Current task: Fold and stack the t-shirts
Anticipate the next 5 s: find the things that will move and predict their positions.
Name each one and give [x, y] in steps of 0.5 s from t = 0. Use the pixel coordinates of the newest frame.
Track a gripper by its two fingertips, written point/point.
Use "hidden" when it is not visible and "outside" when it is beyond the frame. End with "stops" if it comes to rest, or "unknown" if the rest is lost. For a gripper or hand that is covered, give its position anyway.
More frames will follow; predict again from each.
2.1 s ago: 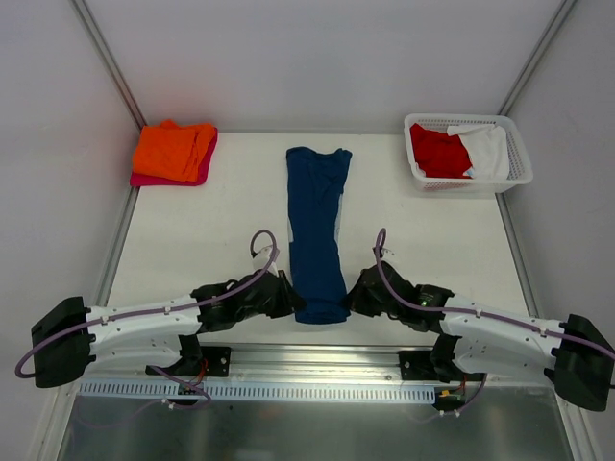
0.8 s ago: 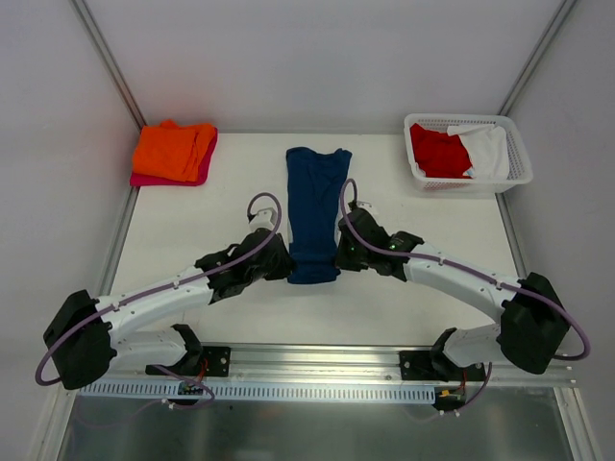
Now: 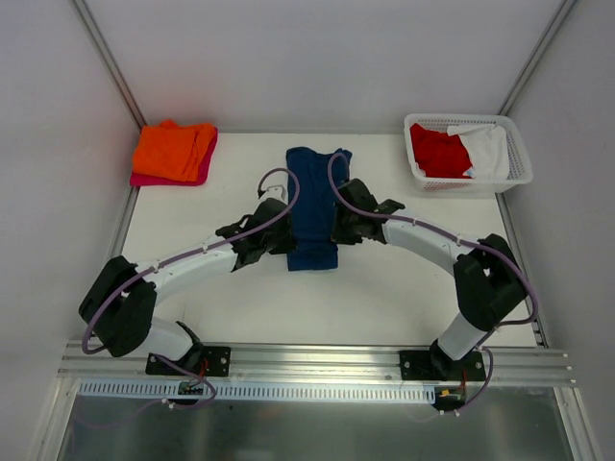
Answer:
robot's left gripper: [294, 242]/[295, 242] [296, 225]/[297, 225] [297, 226]/[298, 225] [288, 223]/[315, 220] [286, 224]/[313, 221] [272, 202]/[299, 202] [262, 238]/[289, 238] [261, 241]/[288, 240] [261, 243]/[288, 242] [263, 246]/[290, 246] [263, 249]/[290, 249]
robot's right gripper: [331, 241]/[331, 241] [332, 224]/[332, 224] [332, 222]/[332, 222] [331, 216]/[347, 221] [330, 212]/[357, 220] [341, 196]/[346, 197] [331, 221]/[331, 221] [318, 236]/[318, 236] [316, 239]/[316, 239] [316, 243]/[316, 243] [309, 238]/[309, 238]

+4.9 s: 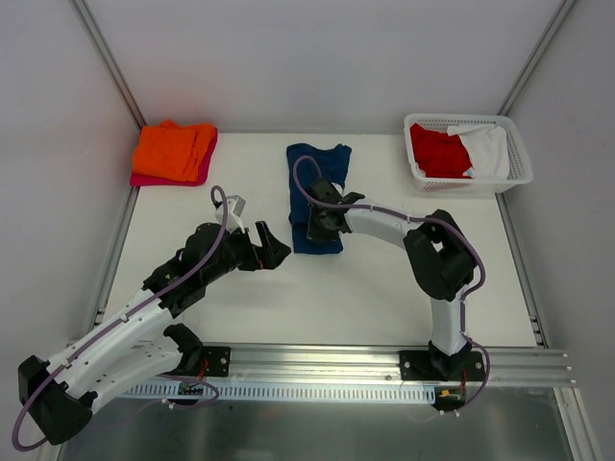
robot's left gripper: [263, 248]/[290, 249] [263, 250]/[290, 250] [262, 250]/[290, 250] [262, 250]/[290, 250] [263, 251]/[292, 251] [264, 250]/[293, 251] [265, 251]/[293, 251] [266, 250]/[295, 250] [267, 251]/[295, 251] [260, 249]/[288, 250] [270, 261]/[298, 260]
robot's right gripper: [311, 241]/[311, 241] [308, 229]/[308, 229] [314, 234]/[314, 234] [314, 233]/[314, 233] [321, 240]/[321, 240] [318, 235]/[318, 235] [316, 227]/[316, 227] [315, 211]/[315, 211] [316, 194]/[316, 194] [331, 159]/[357, 168] [358, 235]/[387, 244]

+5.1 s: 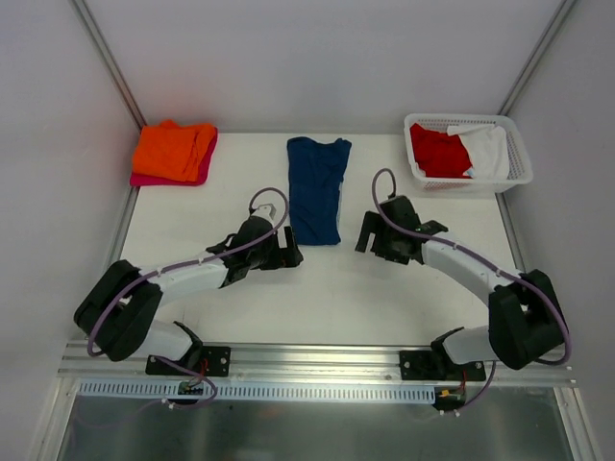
robot's left gripper: [274, 259]/[301, 257] [289, 239]/[315, 236] [281, 230]/[308, 225] [277, 234]/[303, 228] [281, 232]/[306, 226] [282, 235]/[307, 229] [281, 238]/[306, 231] [286, 238]/[303, 231] [293, 242]/[303, 234] [288, 241]/[299, 231] [293, 239]/[298, 234]
robot's right gripper: [357, 248]/[384, 256] [342, 243]/[368, 251] [327, 224]/[353, 233] [337, 220]/[362, 229] [335, 221]/[361, 231] [316, 230]/[340, 239] [319, 232]/[343, 240] [325, 235]/[341, 241] [325, 233]/[341, 240] [324, 230]/[340, 237] [325, 230]/[337, 235]

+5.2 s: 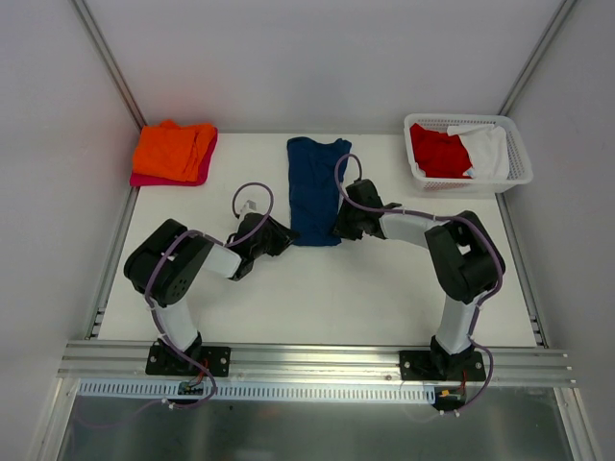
navy blue t-shirt with cartoon print: [316, 190] [316, 194] [319, 212] [326, 238] [326, 239] [327, 235] [328, 227] [328, 221] [326, 213] [324, 199] [326, 190]
robot's left gripper: [295, 239]/[298, 236] [297, 239]/[297, 239] [297, 258]/[297, 258] [295, 284]/[295, 284] [295, 270]/[295, 270] [293, 242]/[295, 241] [297, 231]/[297, 231] [294, 232]/[296, 232] [289, 240]/[292, 239] [287, 252]/[290, 251] [285, 261]/[288, 260]
robot's right gripper: [330, 233]/[334, 235] [332, 235]/[332, 235] [334, 259]/[334, 259] [344, 285]/[344, 285] [345, 272]/[345, 272] [353, 252]/[353, 252] [349, 234]/[349, 234] [336, 197]/[336, 197] [331, 200]/[331, 200] [332, 173]/[332, 173] [339, 172]/[339, 172]

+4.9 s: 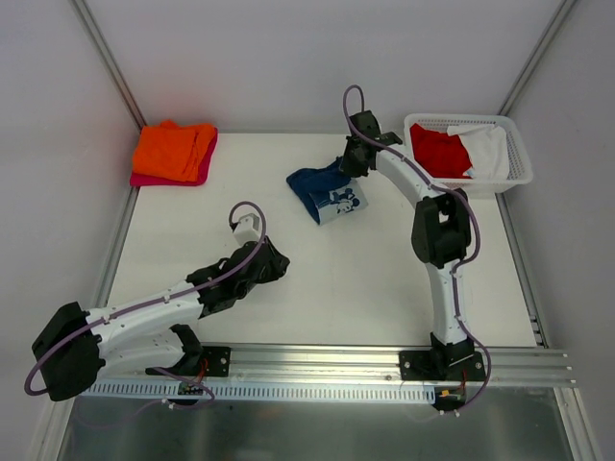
navy blue t-shirt with cartoon print: [328, 191] [318, 185] [318, 185] [318, 185] [318, 185] [318, 185] [318, 185] [317, 184] [316, 183] stops
robot's left gripper: [285, 261]/[288, 260] [287, 266]/[290, 265] [294, 274]/[297, 274] [309, 191]/[339, 194] [349, 194]/[371, 203] [344, 194]/[366, 203] [337, 174]/[359, 183] [333, 177]/[355, 185] [318, 171]/[342, 180] [303, 160]/[329, 167] [285, 153]/[312, 158]
robot's right gripper: [342, 174]/[342, 174] [318, 161]/[330, 166] [310, 155]/[335, 164] [373, 152]/[405, 162] [402, 201]/[435, 213] [405, 204]/[438, 216] [396, 209]/[429, 220] [395, 212]/[429, 223] [396, 215]/[430, 225] [395, 216]/[429, 227] [396, 221]/[430, 231]

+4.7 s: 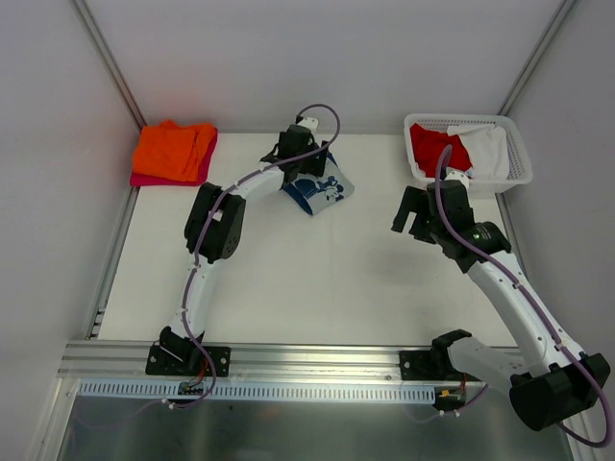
robot's left gripper: [294, 158]/[321, 164] [281, 152]/[309, 156] [283, 146]/[311, 148] [301, 130]/[330, 135] [311, 144]/[337, 148] [303, 156]/[329, 157] [300, 109]/[330, 110] [274, 202]/[299, 191] [300, 237]/[307, 215] [308, 230]/[315, 209] [297, 205]/[314, 185]
robot's right gripper: [395, 220]/[428, 230] [397, 221]/[430, 231] [400, 221]/[434, 231] [399, 225]/[433, 235] [402, 227]/[436, 238] [401, 228]/[436, 238] [400, 230]/[434, 239] [386, 214]/[419, 222] [392, 216]/[425, 225] [400, 222]/[434, 231] [404, 223]/[438, 232]

